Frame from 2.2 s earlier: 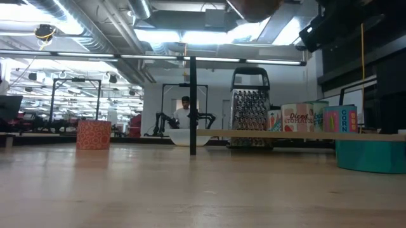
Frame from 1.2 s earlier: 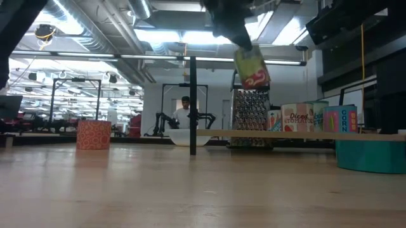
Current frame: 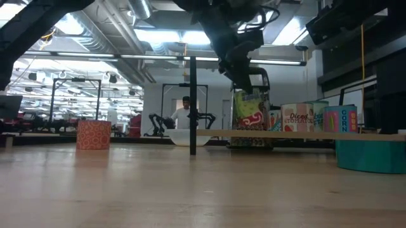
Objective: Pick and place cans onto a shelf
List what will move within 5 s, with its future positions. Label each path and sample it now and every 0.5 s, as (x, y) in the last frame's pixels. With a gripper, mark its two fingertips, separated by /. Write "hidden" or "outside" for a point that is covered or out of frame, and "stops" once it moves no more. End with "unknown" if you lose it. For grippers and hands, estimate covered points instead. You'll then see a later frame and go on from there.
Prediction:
robot's left gripper: (249, 91)/(249, 91) (248, 95)/(248, 95) (248, 98)/(248, 98) (250, 96)/(251, 97) (253, 88)/(255, 89) (242, 28)/(243, 25) (192, 23)/(191, 19) (132, 66)/(130, 62) (87, 114)/(88, 114) (108, 112)/(111, 113) (103, 122)/(106, 123)
robot's right gripper: (314, 31)/(310, 34) (314, 31)/(310, 34) (315, 31)/(310, 34) (316, 33)/(312, 36) (318, 35)/(313, 38) stops

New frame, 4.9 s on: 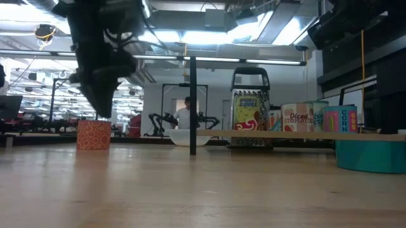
orange patterned sauce can: (93, 135) (94, 133) (96, 130) (154, 75) (199, 41) (194, 92) (190, 134) (188, 139) stops
robot's left gripper: (105, 117)/(109, 118) (98, 127)/(100, 128) (105, 119)/(106, 119) (148, 20)/(148, 20) (194, 9)/(193, 8) (184, 105)/(184, 105) (183, 115)/(180, 115) (187, 114)/(180, 114) (187, 57)/(183, 55) outside (129, 40)/(125, 39)
robot's right gripper: (318, 37)/(314, 41) (318, 38)/(314, 41) (318, 38)/(314, 41) (318, 38)/(314, 41) (317, 36)/(313, 40) (317, 37)/(313, 40) (317, 37)/(313, 40) (317, 36)/(312, 39) (305, 13)/(295, 22) (270, 12)/(259, 22) (257, 16)/(243, 27)

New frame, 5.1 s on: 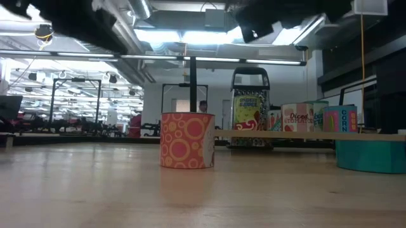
orange patterned sauce can: (187, 141) (187, 141) (187, 141) (188, 140) (196, 137) (212, 119) (245, 66) (255, 81) (258, 105) (258, 115) (258, 117)
robot's right gripper: (251, 14)/(236, 24) (225, 79)/(210, 80) (215, 102)/(201, 99) (215, 128)/(200, 123) (210, 127)/(208, 127) (222, 108)/(222, 108) (254, 48)/(253, 48) (254, 76)/(254, 76) (255, 97)/(255, 97) (255, 107)/(255, 107) (255, 108)/(255, 108)

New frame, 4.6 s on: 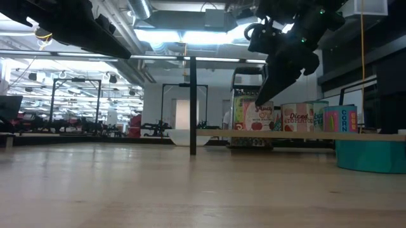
robot's left gripper: (130, 55)/(126, 53) (130, 55)/(126, 53) (130, 55)/(126, 53) (129, 55)/(125, 53) (140, 24)/(137, 17) outside outside outside outside outside outside
robot's right gripper: (255, 108)/(255, 108) (256, 108)/(255, 108) (257, 109)/(254, 109) (259, 86)/(256, 88) (276, 37)/(269, 46) (280, 35)/(271, 44) stops

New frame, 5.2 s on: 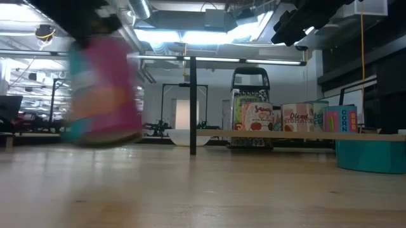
pink and green chicken soup can: (103, 91) (183, 107) (191, 120) (190, 124) (185, 128) (183, 129) (183, 129) (184, 128) stops
robot's left gripper: (90, 50)/(89, 50) (189, 66)/(189, 66) (183, 96)/(183, 96) (182, 99)/(182, 98) (182, 99)/(181, 98) (200, 78)/(200, 76) (179, 64)/(180, 64) (157, 105)/(157, 105) (162, 117)/(162, 117) (164, 111)/(164, 111) (169, 109)/(169, 109)
robot's right gripper: (282, 37)/(273, 45) (281, 36)/(272, 45) (281, 37)/(272, 45) (281, 37)/(272, 45) (281, 37)/(272, 45) (283, 33)/(273, 42) (259, 36)/(247, 47) (226, 99)/(216, 105) (211, 118)/(208, 118) (206, 116)/(206, 116) (210, 121)/(210, 120)

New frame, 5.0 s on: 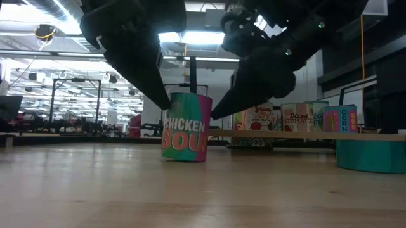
robot's right gripper: (210, 121)/(210, 120) (224, 104)/(222, 105) (203, 49)/(200, 57) (190, 84)/(188, 89) (188, 95)/(187, 96) (184, 101)/(184, 103) (187, 93)/(186, 96) (186, 82)/(184, 86) (186, 85)/(185, 89) (184, 104)/(183, 106) (184, 107)/(184, 107)

